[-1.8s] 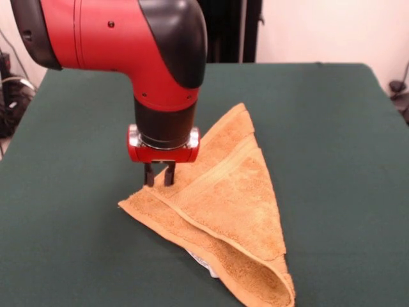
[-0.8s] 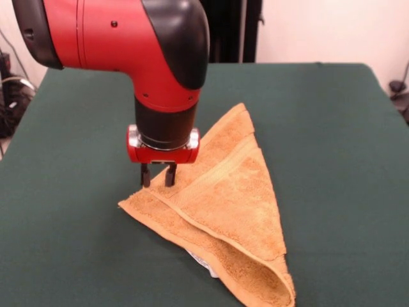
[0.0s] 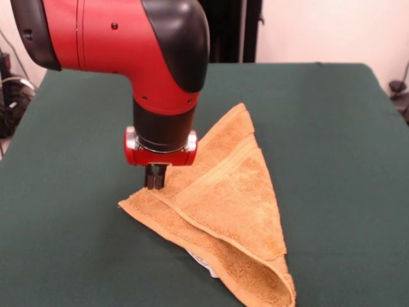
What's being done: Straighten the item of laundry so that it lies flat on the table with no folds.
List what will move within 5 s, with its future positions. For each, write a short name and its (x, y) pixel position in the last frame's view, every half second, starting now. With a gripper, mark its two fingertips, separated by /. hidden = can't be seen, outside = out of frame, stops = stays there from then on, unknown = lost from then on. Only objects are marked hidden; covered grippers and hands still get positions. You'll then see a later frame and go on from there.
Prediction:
gripper: (160, 188)/(151, 187) (155, 188)/(155, 188) (155, 188)/(155, 188) (154, 188)/(154, 188) (139, 179)/(139, 179) (134, 174)/(134, 174) (139, 190)/(139, 190) (122, 221)/(122, 221) (93, 241)/(93, 241) (140, 236)/(140, 236) (206, 231)/(206, 231)

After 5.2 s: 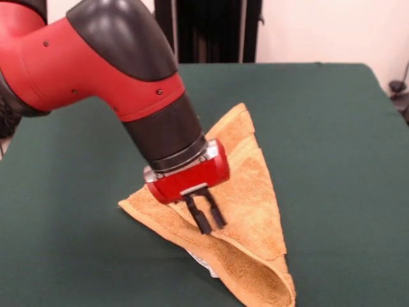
gripper: (213, 230)/(213, 230) (251, 221)/(224, 232) (257, 215)/(229, 226) (256, 222)/(229, 232) (253, 230)/(224, 240) (233, 240)/(203, 249) (227, 244)/(197, 253) (227, 246)/(199, 254) (222, 245)/(194, 253) (214, 243)/(185, 251) (206, 241)/(176, 249)

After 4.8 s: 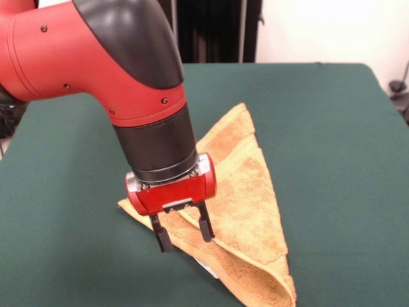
gripper: (207, 242)/(177, 250) (204, 241)/(173, 248) (199, 238)/(169, 246) (201, 238)/(170, 246) (216, 229)/(186, 238) (224, 223)/(195, 233) (231, 224)/(202, 234) (247, 226)/(219, 235) (247, 228)/(220, 237) (246, 228)/(219, 237) (237, 233)/(209, 242)

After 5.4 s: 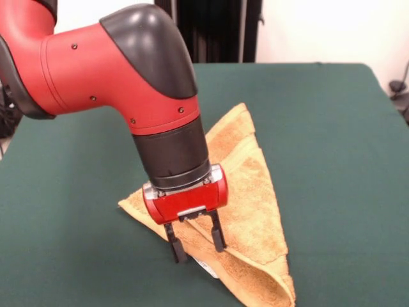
gripper: (221, 251)/(191, 259) (219, 252)/(189, 261) (215, 245)/(185, 253) (213, 227)/(183, 237) (223, 225)/(193, 235) (235, 226)/(205, 236) (240, 227)/(210, 238) (258, 245)/(227, 256) (268, 255)/(236, 267) (265, 259)/(235, 270) (262, 256)/(234, 265)

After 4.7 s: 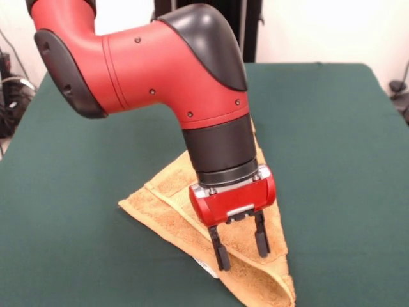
orange towel: (222, 207) (222, 207) (222, 207) (222, 207) (222, 207) (222, 207) (220, 206) (217, 204) (216, 203) (209, 198) (219, 194)
gripper: (265, 258)/(235, 268) (262, 255)/(234, 265) (260, 257)/(232, 266) (259, 256)/(231, 265) (259, 258)/(230, 266) (258, 258)/(229, 265) (247, 256)/(225, 261) (233, 257)/(233, 257) (231, 256)/(231, 256) (210, 246)/(210, 246) (229, 235)/(229, 235)

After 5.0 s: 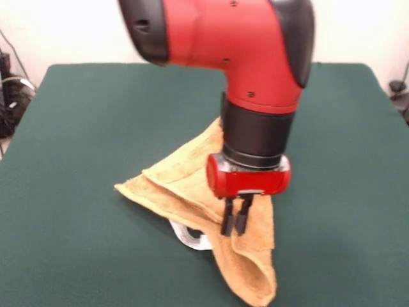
orange towel: (219, 194) (222, 194) (225, 192) (230, 185) (236, 182) (236, 183) (236, 180) (242, 174) (246, 175) (243, 175) (260, 169)
gripper: (230, 235)/(230, 235) (250, 240)/(250, 240) (242, 235)/(242, 235) (258, 215)/(258, 215) (273, 205)/(273, 205) (279, 202)/(279, 202) (279, 196)/(279, 196) (292, 184)/(292, 184) (304, 184)/(304, 184) (298, 183)/(298, 183) (320, 174)/(320, 174)

